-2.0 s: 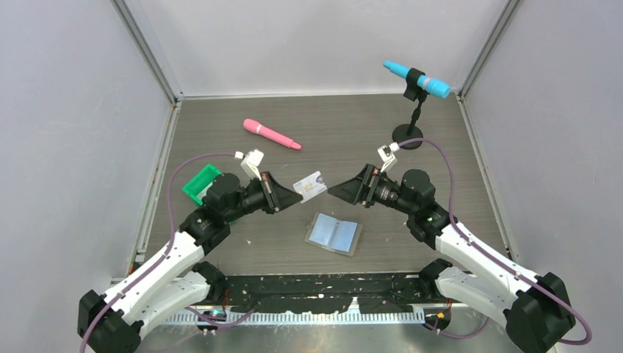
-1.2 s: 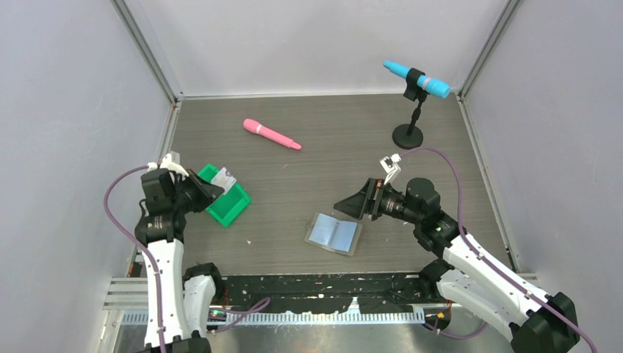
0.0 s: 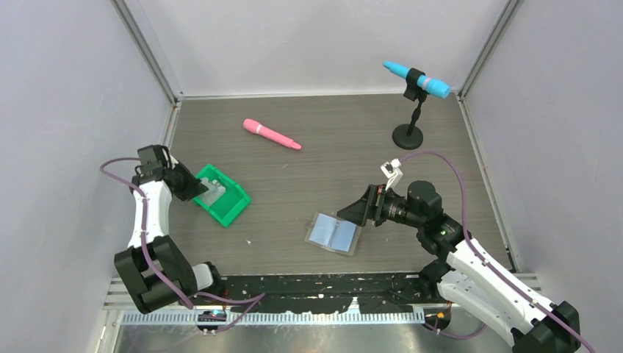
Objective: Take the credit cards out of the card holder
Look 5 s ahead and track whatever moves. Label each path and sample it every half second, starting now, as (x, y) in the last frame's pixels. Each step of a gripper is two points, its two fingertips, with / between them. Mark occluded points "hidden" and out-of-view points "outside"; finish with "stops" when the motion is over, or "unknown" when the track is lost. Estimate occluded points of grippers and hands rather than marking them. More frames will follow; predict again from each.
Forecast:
robot's left gripper: (206, 189)/(206, 189) (205, 187)/(206, 187) (206, 188)/(207, 188) (204, 191)/(206, 188) (199, 184)/(203, 179) (237, 182)/(243, 178) (278, 216)/(285, 213) (288, 224)/(296, 223) (307, 231)/(315, 230) (312, 235)/(321, 235) (309, 229)/(318, 229)
robot's right gripper: (338, 212)/(351, 210) (339, 211)/(352, 208) (339, 211)/(353, 208) (340, 209)/(354, 206) (341, 211)/(357, 209) (340, 207)/(360, 210) (343, 215)/(361, 221) (343, 217)/(358, 221) (335, 223)/(347, 225) (340, 226)/(349, 226) (345, 224)/(352, 223)

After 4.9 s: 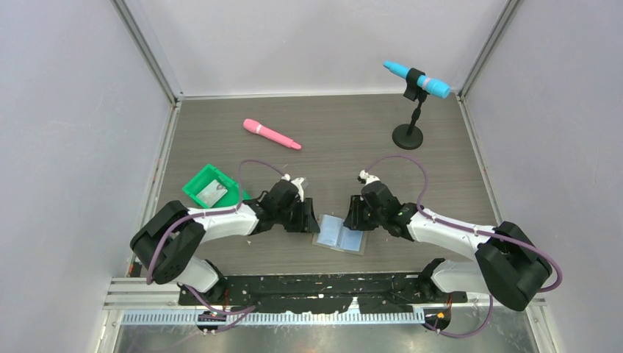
robot's left gripper: (309, 229)/(319, 229) (316, 230)/(316, 230) (313, 234)/(320, 234) (313, 225)/(327, 227) (314, 227)/(317, 227) (317, 233)/(319, 233) stops
robot's right gripper: (345, 224)/(352, 223) (344, 221)/(356, 222) (350, 225)/(362, 227) (351, 230)/(366, 233) (348, 225)/(360, 226) (347, 218)/(354, 217) (342, 218)/(355, 217) (330, 227)/(345, 226) (329, 230)/(344, 229) (333, 229)/(344, 228) (339, 228)/(350, 227)

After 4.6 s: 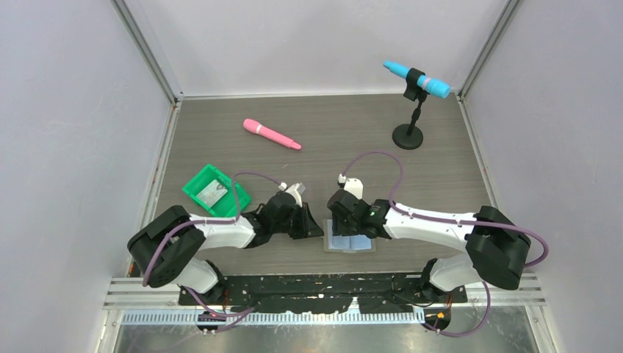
robot's right gripper: (334, 228)/(345, 228) (343, 228)/(354, 227) (363, 230)/(375, 230) (340, 223)/(357, 223) (329, 228)/(348, 227) (328, 231)/(347, 230) (332, 230)/(348, 230) (340, 230)/(357, 229) (353, 234)/(370, 233) (356, 233)/(369, 232) (336, 225)/(344, 224)

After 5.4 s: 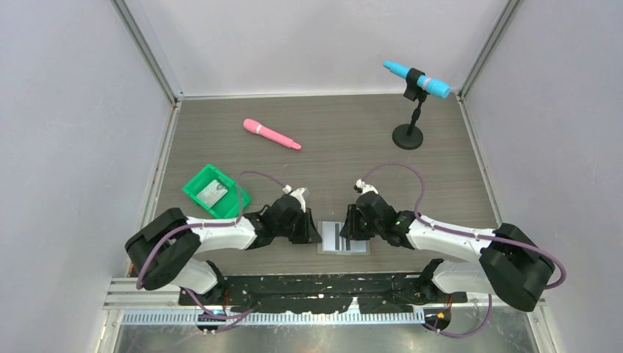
silver credit card with black stripe: (332, 236) (334, 236) (334, 236) (334, 235) (334, 235) (336, 234) (341, 235) stops
robot's right gripper: (341, 234)/(346, 233) (339, 234)/(343, 234) (337, 234)/(343, 234) (335, 233)/(342, 234) (340, 232)/(341, 233) (343, 232)/(344, 232) (350, 232)/(350, 232) (356, 226)/(357, 226) (354, 223)/(357, 224) (351, 231)/(360, 234) (346, 227)/(356, 230)

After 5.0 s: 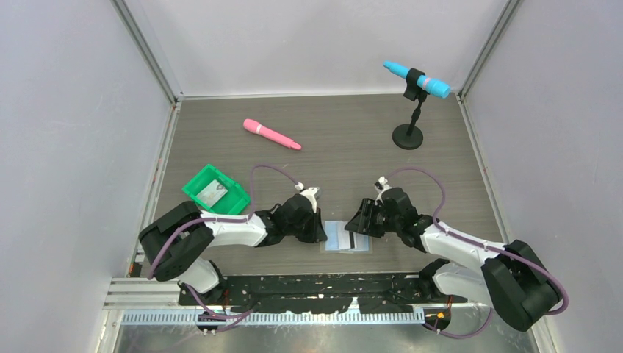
silver credit card with black stripe: (347, 235) (351, 234) (353, 229) (351, 220) (349, 212) (346, 211) (342, 209) (329, 203) (258, 176) (218, 185) (211, 192)
robot's left gripper: (326, 237)/(327, 238) (326, 237)/(327, 238) (324, 237)/(325, 238) (326, 225)/(333, 230) (329, 222)/(341, 234) (332, 217)/(344, 230) (336, 223)/(336, 223) (325, 214)/(326, 214) (264, 182)/(264, 182) (210, 188)/(211, 188) (214, 196)/(214, 195)
robot's right gripper: (346, 227)/(355, 230) (349, 230)/(349, 230) (355, 227)/(356, 227) (360, 214)/(360, 214) (358, 206)/(358, 207) (356, 207)/(356, 207) (352, 207)/(354, 209) (355, 198)/(364, 203) (351, 200)/(367, 204) (348, 205)/(364, 208) (348, 206)/(365, 208)

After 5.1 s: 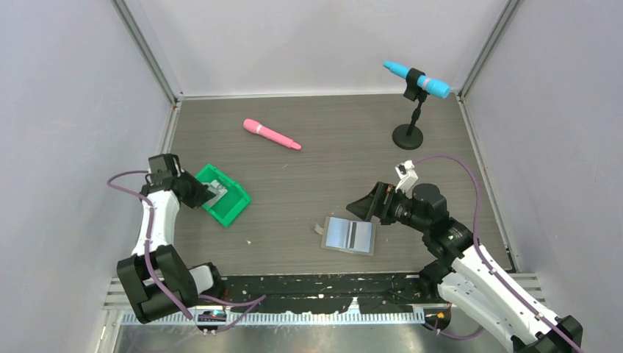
robot's left gripper: (213, 195)/(213, 195) (211, 193)/(212, 191) (205, 195)/(208, 191) (200, 192)/(206, 185) (228, 189)/(235, 184) (283, 215)/(291, 214) (323, 226)/(331, 225) (336, 228)/(342, 228) (339, 232)/(345, 231) (342, 234)/(347, 233) (344, 234)/(350, 233)
robot's right gripper: (348, 206)/(365, 208) (347, 203)/(365, 204) (349, 205)/(368, 205) (350, 206)/(371, 207) (350, 214)/(364, 217) (358, 225)/(369, 228) (360, 231)/(369, 234) (357, 229)/(363, 231) stops

